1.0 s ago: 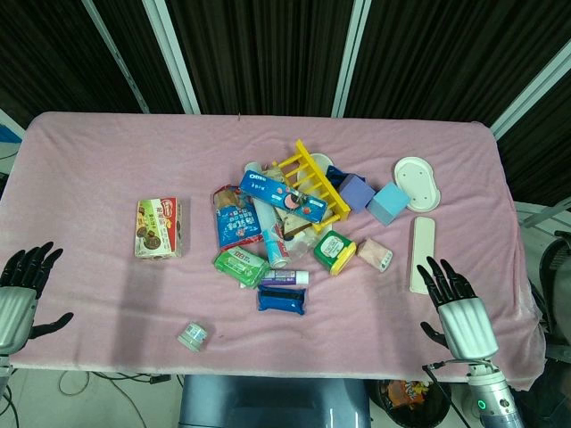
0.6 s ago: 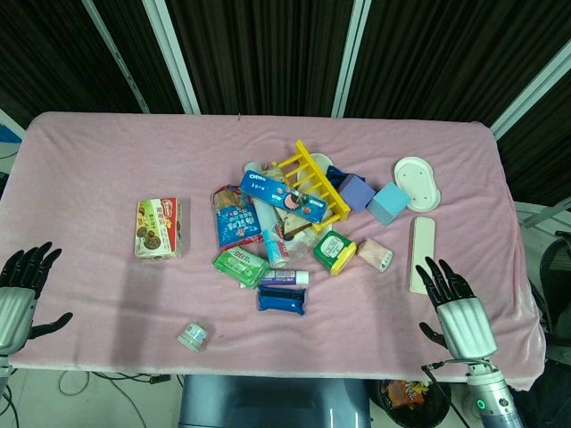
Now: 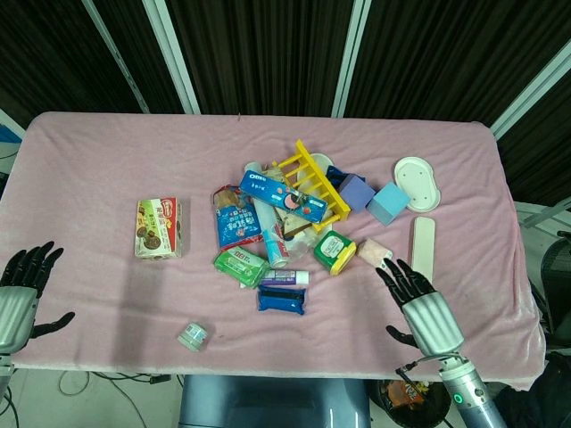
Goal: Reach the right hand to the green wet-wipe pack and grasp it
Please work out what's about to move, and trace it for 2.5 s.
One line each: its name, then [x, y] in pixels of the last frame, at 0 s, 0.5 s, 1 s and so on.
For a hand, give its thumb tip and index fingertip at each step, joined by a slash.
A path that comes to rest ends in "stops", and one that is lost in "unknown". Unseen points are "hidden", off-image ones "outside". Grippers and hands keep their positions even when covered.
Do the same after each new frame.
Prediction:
green wet-wipe pack: [242, 267] [242, 267] [242, 267] [242, 267] [247, 281] [285, 269]
blue and red snack bag: [236, 218] [236, 218] [236, 218] [236, 218] [238, 232] [238, 232]
purple toothpaste tube: [276, 278] [276, 278] [276, 278] [276, 278] [267, 285] [263, 289]
right robot hand: [387, 327]/[377, 268] [303, 317]/[277, 263] [253, 298]/[226, 248] [251, 292]/[230, 252] [246, 297]/[230, 269] [287, 291]/[279, 254]

